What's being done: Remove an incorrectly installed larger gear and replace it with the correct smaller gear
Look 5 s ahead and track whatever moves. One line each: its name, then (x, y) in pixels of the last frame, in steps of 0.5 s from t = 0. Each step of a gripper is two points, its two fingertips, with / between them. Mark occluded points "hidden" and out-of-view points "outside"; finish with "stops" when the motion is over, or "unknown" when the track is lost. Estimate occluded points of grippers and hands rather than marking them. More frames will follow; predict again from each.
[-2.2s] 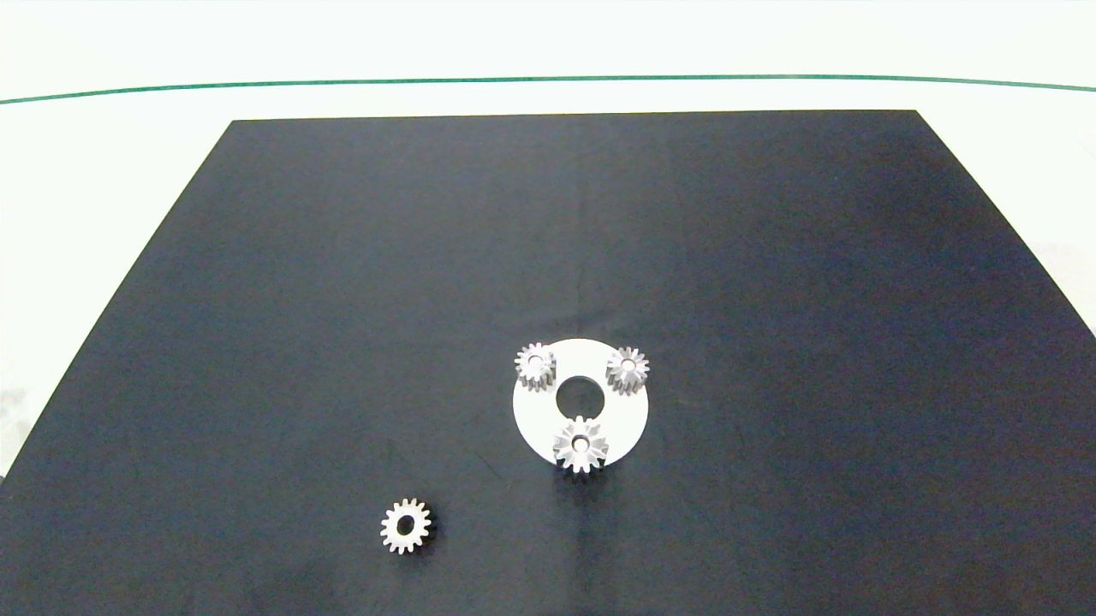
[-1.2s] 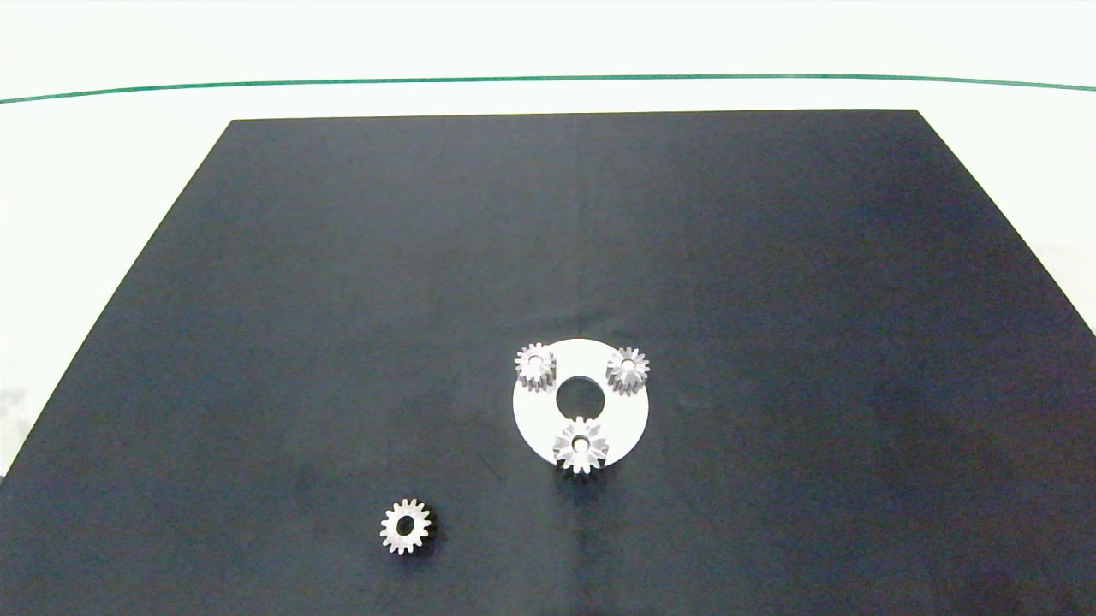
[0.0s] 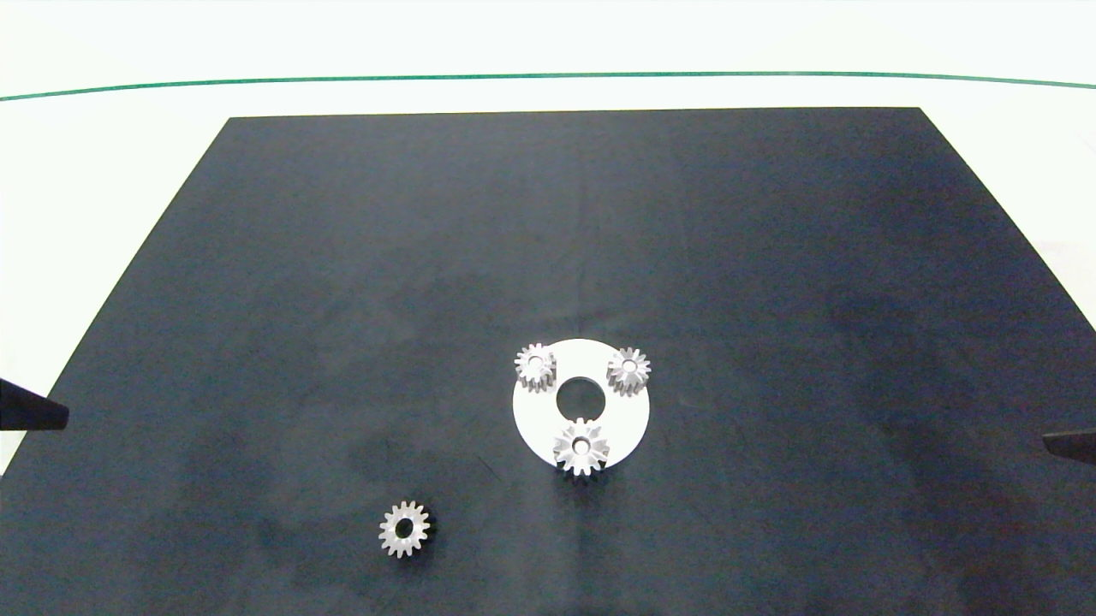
robot's left gripper: outside/(53, 421) outside/(52, 424) outside/(31, 421) outside outside outside outside outside outside outside outside
robot's right gripper: (1063, 438)/outside (1060, 440)/outside (1051, 438)/outside (969, 365)/(1081, 326) (806, 370)/(888, 303) (695, 466)/(774, 365) (671, 522)/(742, 407) (608, 482)/(691, 387) (585, 481)/(667, 391) (561, 465)/(643, 384) (549, 478)/(626, 399)

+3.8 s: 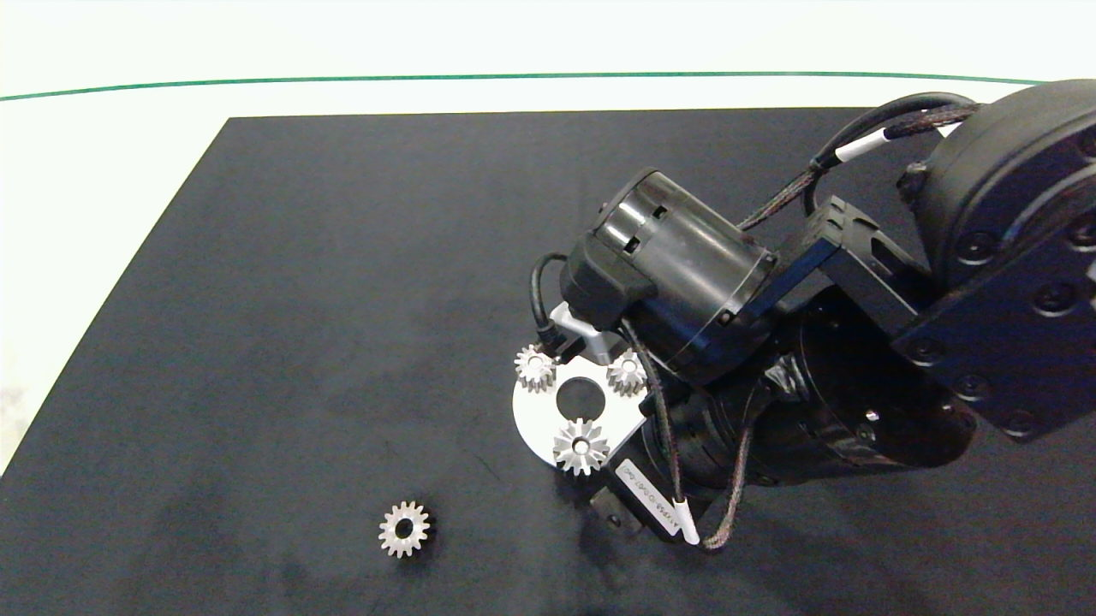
robot's right gripper: (599, 490)/(680, 397) (569, 474)/(651, 388) (552, 470)/(631, 391) (549, 489)/(622, 413) (544, 490)/(618, 415) (535, 483)/(609, 411) (539, 482)/(609, 414) (549, 473)/(606, 418) (556, 470)/(601, 424) (562, 465)/(596, 431) (565, 464)/(594, 434)

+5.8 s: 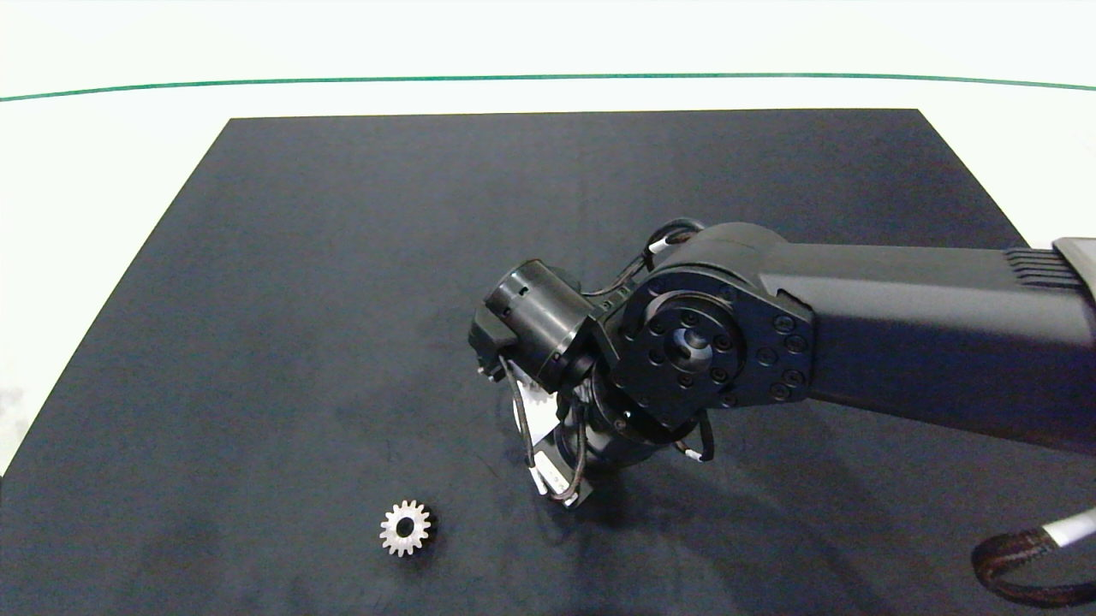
large silver gear: hidden hidden hidden hidden hidden hidden hidden (709, 463) (764, 498) (767, 508) (754, 507)
robot's right gripper: (573, 454)/(589, 437) (578, 442)/(585, 436) (575, 481)/(575, 481) (584, 441)/(584, 441) (584, 435)/(584, 435) (586, 427)/(586, 427) (619, 420)/(619, 420) (713, 461)/(713, 461) (769, 510)/(769, 510) (764, 500)/(764, 500) (747, 508)/(747, 508)

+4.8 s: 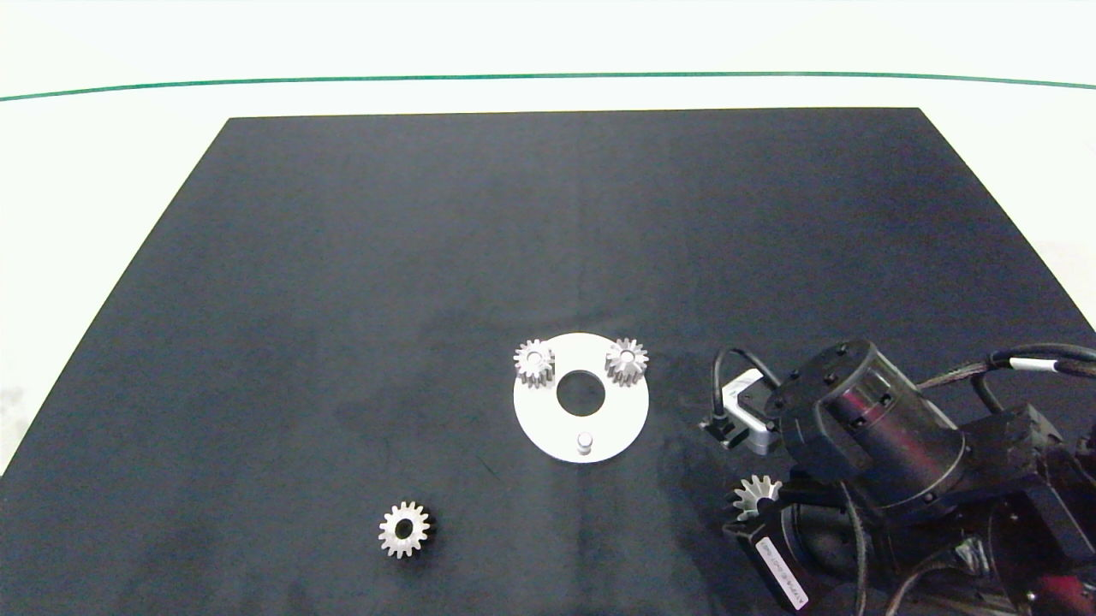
robot's left gripper: outside outside outside outside outside (22, 452)/(171, 452) (166, 430)/(309, 438) (249, 453)/(385, 471) (305, 488)/(429, 515) (307, 517)/(431, 533) (321, 529)/(443, 532)
robot's right gripper: (755, 505)/(755, 505) (742, 507)/(742, 507) (703, 543)/(783, 478) (711, 530)/(793, 463) (815, 419)/(919, 371) (903, 342)/(1029, 313) (918, 372)/(1022, 344) (929, 357)/(1037, 334) stops

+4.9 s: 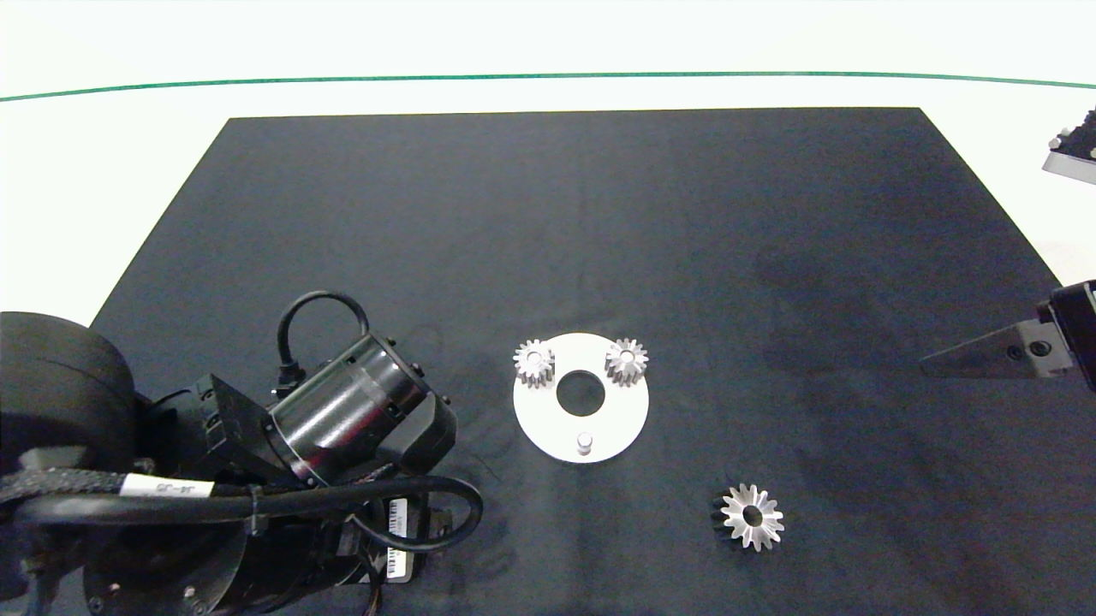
robot's left gripper: (319, 528)/(442, 531) (344, 535)/(462, 534) (359, 537)/(468, 536) (369, 537)/(461, 537) (378, 541)/(451, 541) (393, 542)/(450, 543) (405, 542)/(443, 543) (411, 535)/(432, 536) (419, 531)/(431, 531) (417, 527)/(424, 527) (421, 525)/(421, 525)

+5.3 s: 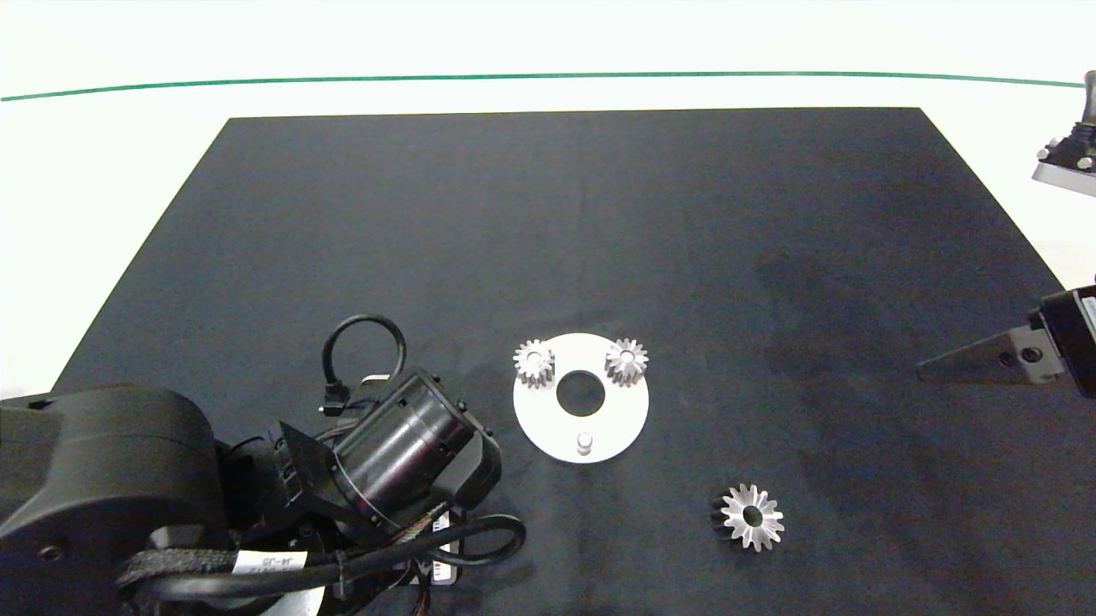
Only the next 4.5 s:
robot's left gripper: (418, 525)/(418, 525) (411, 522)/(411, 522) (448, 477)/(448, 477) (508, 474)/(508, 474) (541, 463)/(541, 463) (577, 447)/(577, 447) (588, 450)/(588, 450) (593, 450)/(593, 450) (589, 446)/(589, 446) (584, 446)/(584, 446)
robot's right gripper: (925, 366)/(1032, 342) (924, 366)/(1031, 342) (933, 364)/(1041, 339) (983, 350)/outside (1021, 343)/outside (1035, 341)/outside stops

